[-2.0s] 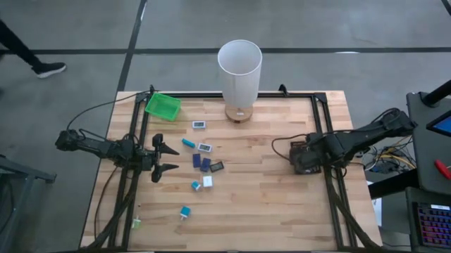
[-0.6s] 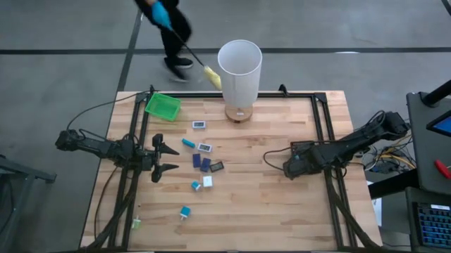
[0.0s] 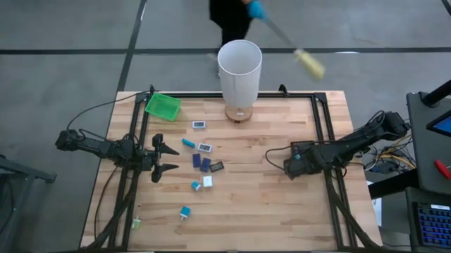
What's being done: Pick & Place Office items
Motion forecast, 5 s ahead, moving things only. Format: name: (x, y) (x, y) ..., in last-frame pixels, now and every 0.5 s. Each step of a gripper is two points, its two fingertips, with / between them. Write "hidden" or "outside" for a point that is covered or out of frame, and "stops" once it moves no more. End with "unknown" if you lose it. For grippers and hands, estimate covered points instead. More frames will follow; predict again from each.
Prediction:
robot's right gripper: (298, 168)/(308, 166) (297, 162)/(307, 161) (280, 143)/(291, 139) (255, 145)/(264, 137) (245, 153)/(253, 145) (240, 159)/(247, 150) (233, 151)/(238, 140) (239, 130)/(245, 121) stops

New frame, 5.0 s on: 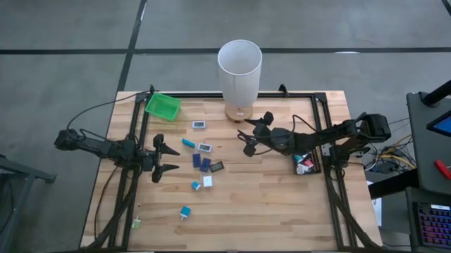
teal and white correction fluid bottle: (196, 186) (196, 186) (196, 186) (196, 186) (196, 186) (196, 186) (196, 186) (198, 184) (199, 183) (201, 182) (207, 179)
robot's left gripper: (180, 155)/(179, 167) (180, 155)/(179, 167) (183, 151)/(182, 164) (189, 163)/(186, 175) (194, 168)/(190, 180) (196, 176)/(192, 187) (198, 179)/(193, 190) (199, 181)/(196, 189) (199, 181)/(197, 187) (199, 181)/(197, 187) (203, 179)/(200, 185)

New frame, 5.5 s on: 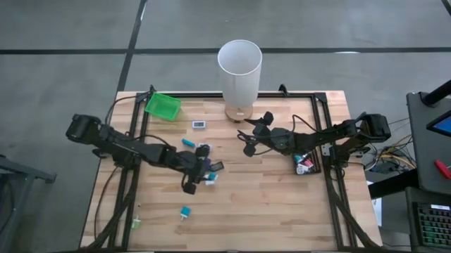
teal and white correction fluid bottle: (213, 176) (223, 173) (232, 169) (240, 166) stops
robot's left gripper: (214, 172)/(212, 179) (229, 165)/(228, 171) (239, 162)/(238, 168) (238, 163)/(239, 169) (239, 162)/(240, 168) (239, 162)/(239, 169) (238, 163)/(239, 171) (237, 156)/(237, 167) (220, 146)/(219, 158) (204, 137)/(204, 149) (203, 138)/(202, 150)

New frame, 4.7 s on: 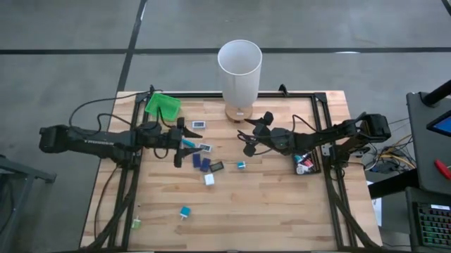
robot's right gripper: (238, 130)/(244, 120) (238, 130)/(245, 120) (238, 130)/(245, 120) (236, 149)/(239, 138) (241, 162)/(244, 151) (241, 169)/(242, 156) (241, 170)/(241, 157) (239, 170)/(240, 157) (238, 169)/(239, 158) stops

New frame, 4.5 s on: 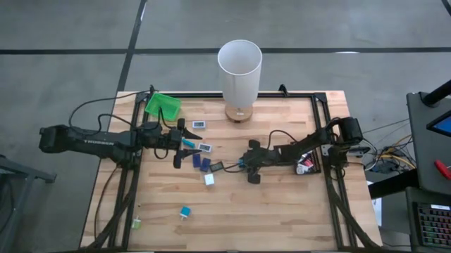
teal and white correction fluid bottle: (242, 164) hidden hidden hidden (301, 156) stops
robot's right gripper: (239, 166)/(239, 160) (239, 165)/(239, 159) (247, 153)/(249, 147) (281, 143)/(286, 141) (299, 150)/(305, 149) (298, 152)/(304, 151) (295, 152)/(304, 150) (291, 144)/(300, 141) (265, 135)/(271, 127) (255, 144)/(258, 133) (248, 144)/(251, 132)

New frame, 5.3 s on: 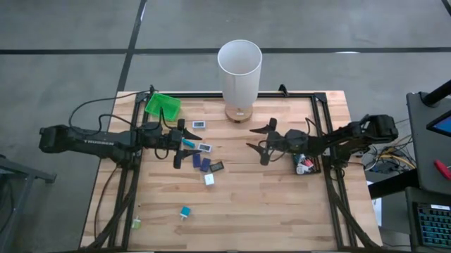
robot's left gripper: (202, 140)/(202, 151) (202, 140)/(202, 151) (202, 140)/(202, 151) (202, 140)/(202, 151) (198, 146)/(200, 154) (183, 153)/(190, 159) (175, 187)/(185, 190) (178, 200)/(188, 204) (179, 204)/(190, 208) (180, 210)/(190, 214) (180, 211)/(191, 214)

